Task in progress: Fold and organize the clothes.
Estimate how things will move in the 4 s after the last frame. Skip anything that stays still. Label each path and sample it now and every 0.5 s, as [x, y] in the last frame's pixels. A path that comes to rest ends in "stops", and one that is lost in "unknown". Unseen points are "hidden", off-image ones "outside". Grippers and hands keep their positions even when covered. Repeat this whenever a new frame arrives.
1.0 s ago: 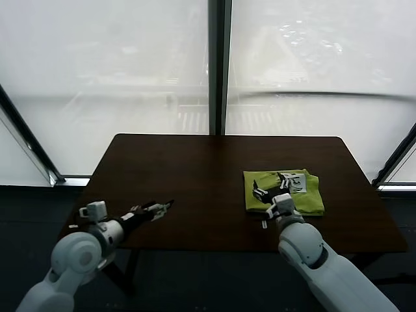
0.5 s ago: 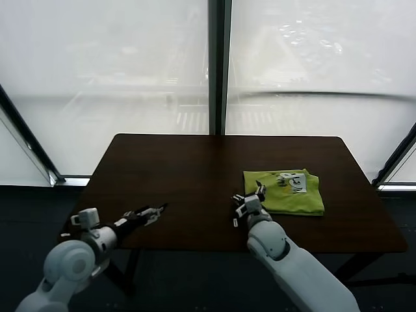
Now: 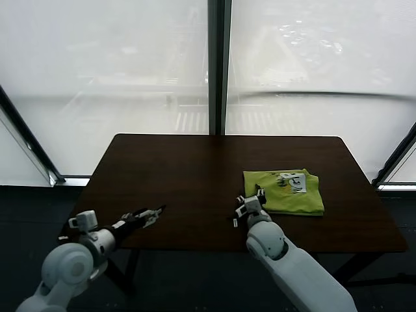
green folded T-shirt: [283, 192] [266, 189] [221, 183] [226, 183] [248, 186] [253, 187] stops
robot's left gripper: [153, 208] [153, 208] [142, 203] [141, 201] [143, 199] [139, 195] [127, 215] [122, 252] [119, 256]
robot's right gripper: [249, 186] [242, 186] [192, 166] [240, 157] [294, 174] [310, 170] [341, 217] [336, 267] [329, 272]

